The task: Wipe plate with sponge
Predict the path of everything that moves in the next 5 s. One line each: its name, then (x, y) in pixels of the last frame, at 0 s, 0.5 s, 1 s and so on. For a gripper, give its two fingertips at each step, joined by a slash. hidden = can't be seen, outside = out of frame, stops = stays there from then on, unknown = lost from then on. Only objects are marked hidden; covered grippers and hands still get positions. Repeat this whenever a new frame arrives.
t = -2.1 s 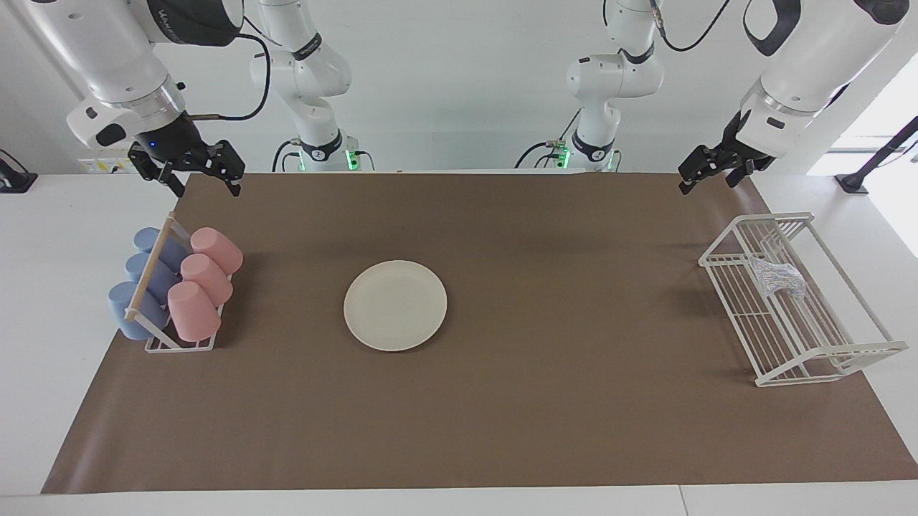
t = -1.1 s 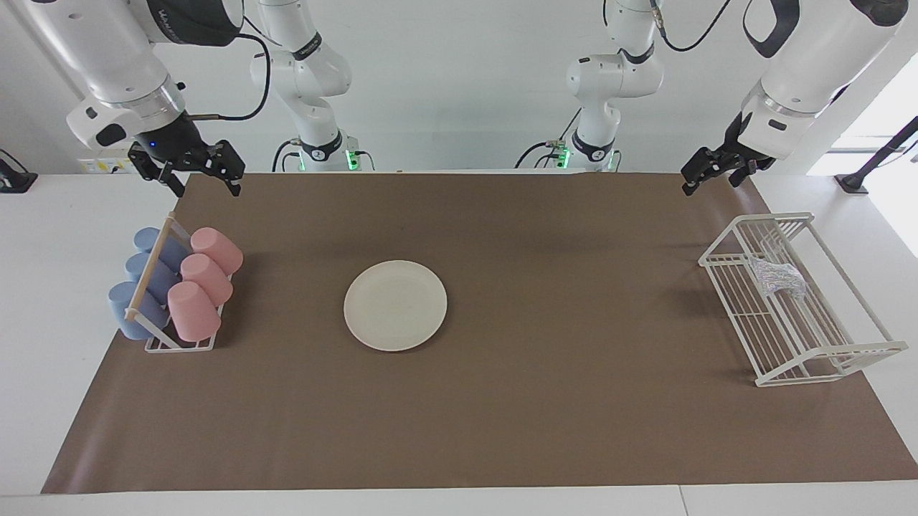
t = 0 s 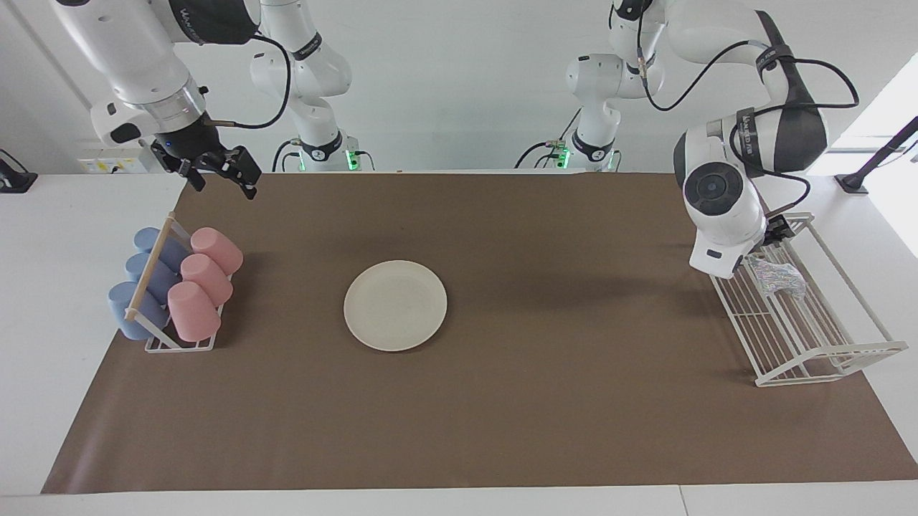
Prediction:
silver mesh sponge: (777, 278) (777, 278) (778, 278) (777, 275) (773, 271) (696, 229) (644, 198) (580, 183) (533, 162) (503, 149) (503, 149)
robot's left gripper: (726, 261)/(775, 243) (736, 290)/(785, 275) (744, 291)/(790, 278) (771, 285)/(775, 284) (770, 275)/(773, 274) (703, 232)/(706, 231) (663, 202)/(664, 202) (599, 188)/(599, 189) (549, 167)/(549, 168) (516, 154)/(517, 156) (518, 154)/(518, 155)
robot's right gripper: (203, 188)/(251, 196) (239, 178)/(274, 195) (243, 175)/(272, 198) (264, 165)/(286, 195) (282, 156)/(301, 188) (293, 151)/(315, 183) (307, 147)/(325, 181) (336, 141)/(350, 176) (405, 133)/(417, 166) (455, 126)/(463, 157) (478, 119)/(486, 148)

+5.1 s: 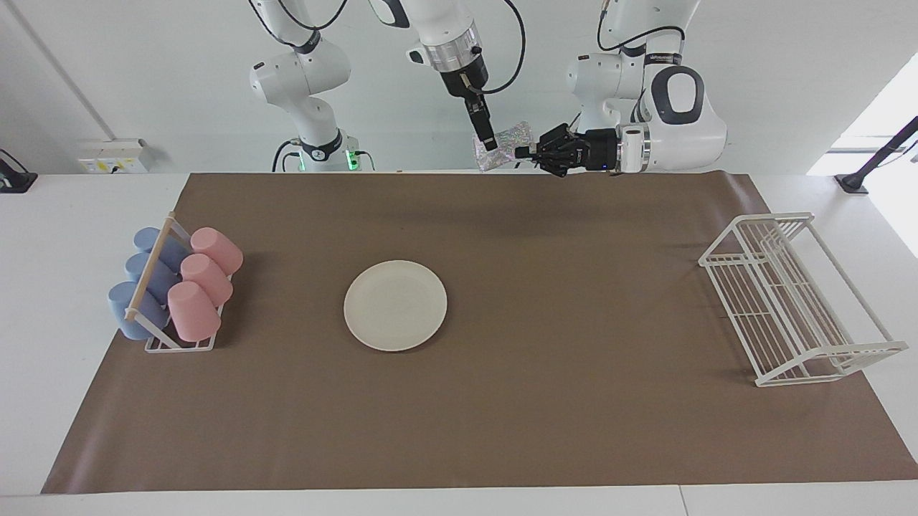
silver mesh sponge: (503, 149) (508, 147) (511, 145) (511, 145) (511, 144) (509, 143) (487, 164) (450, 227) (425, 279) (384, 304) (411, 298)
robot's left gripper: (518, 153)/(518, 154) (520, 152)/(521, 154) (524, 151)/(524, 152) (524, 150)/(524, 152) (524, 150)/(524, 151) (523, 148)/(523, 151) (532, 136)/(531, 164) (536, 144)/(538, 171) (547, 178)/(562, 197) (571, 211)/(598, 218) (580, 225)/(612, 223)
robot's right gripper: (484, 121)/(492, 149) (491, 125)/(500, 152) (495, 133)/(502, 158) (496, 135)/(503, 159) (503, 148)/(506, 156) (504, 151)/(505, 154) (499, 155)/(500, 157) (444, 237)/(445, 239) (420, 295)/(421, 297) (373, 314)/(374, 316) (410, 303)/(412, 305)

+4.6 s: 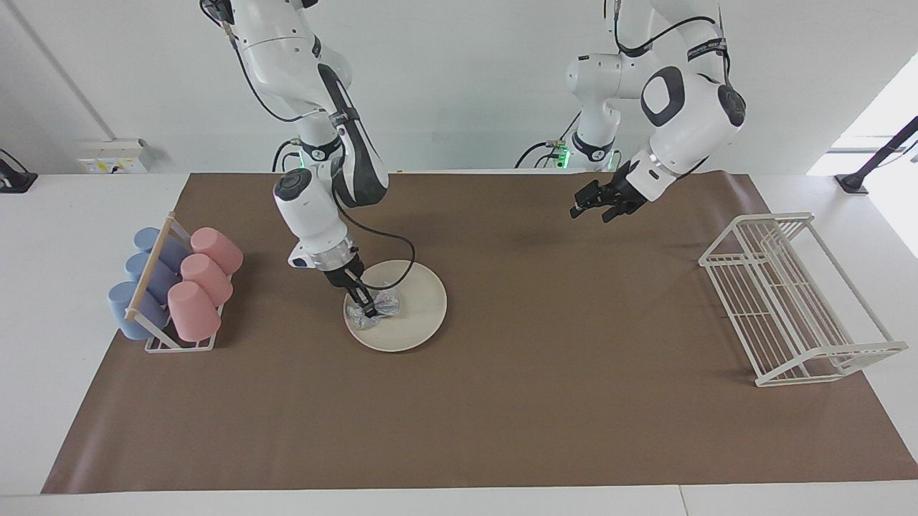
silver mesh sponge: (373, 308) (423, 295) (399, 304) (398, 304) (421, 294) (425, 224) (459, 173) (483, 167) stops
robot's left gripper: (574, 216)/(603, 220) (583, 226)/(615, 224) (584, 227)/(616, 224) (585, 227)/(616, 224) (585, 227)/(617, 224) (584, 228)/(614, 225) (561, 211)/(578, 213) (542, 161)/(548, 176) (527, 162)/(530, 181) (503, 166)/(505, 173) (505, 170)/(505, 171)
robot's right gripper: (370, 314)/(372, 316) (420, 300)/(421, 302) (389, 314)/(391, 316) (384, 315)/(385, 317) (415, 302)/(416, 304) (424, 241)/(426, 244) (449, 173)/(450, 175) (484, 174)/(485, 177) stops

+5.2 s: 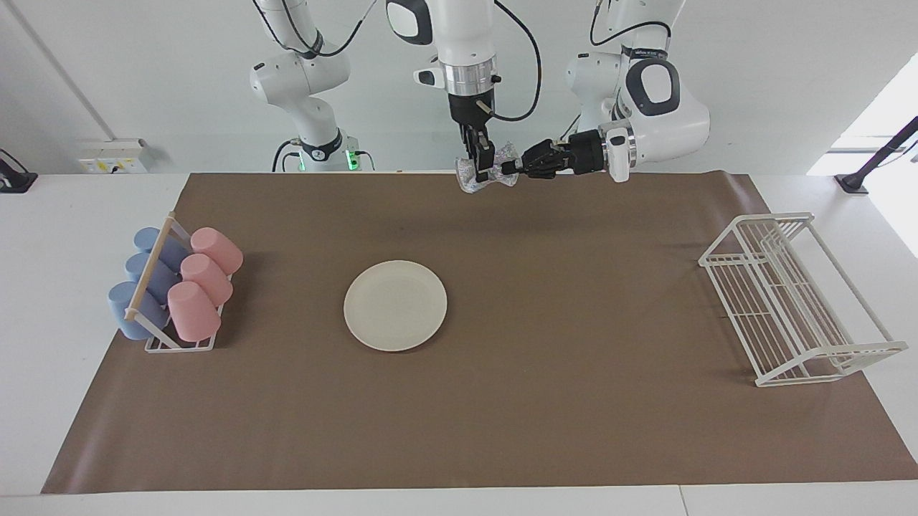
silver mesh sponge: (488, 169) (494, 178) (519, 198) (555, 221) (596, 220) (642, 218) (704, 221) (758, 246) (783, 275) stops
robot's left gripper: (505, 169)/(505, 170) (510, 176)/(511, 177) (534, 196)/(535, 196) (567, 218)/(569, 218) (605, 213)/(607, 212) (635, 210)/(638, 209) (696, 211)/(698, 209) (753, 235)/(756, 233) (776, 275)/(778, 273) (772, 280)/(781, 274) (755, 290)/(796, 264)
robot's right gripper: (477, 171)/(483, 181) (412, 171)/(442, 194) (303, 187)/(347, 202) (208, 200)/(260, 202) (217, 202)/(271, 200) (206, 198)/(259, 198) (176, 202)/(229, 201) stops

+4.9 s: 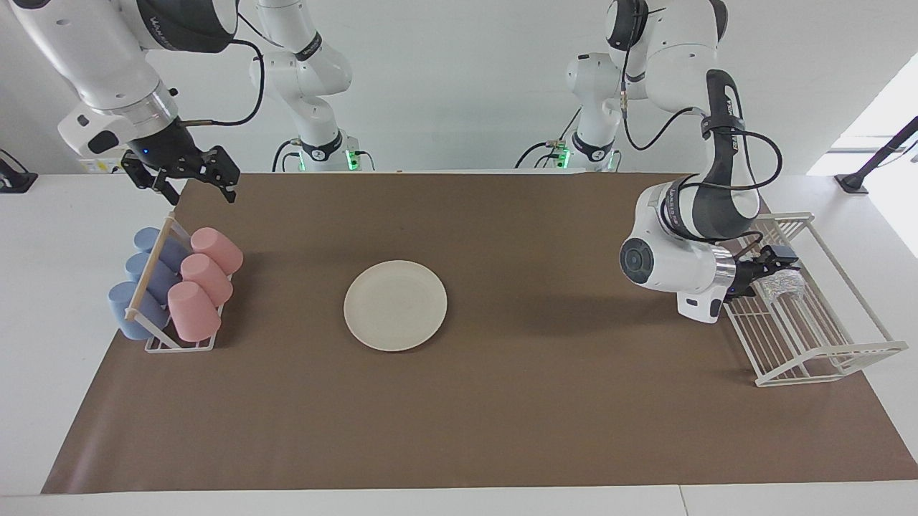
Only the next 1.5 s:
robot's left gripper: (755, 290)/(795, 265) (736, 291)/(778, 265) (715, 257)/(758, 230) (703, 191)/(744, 177)

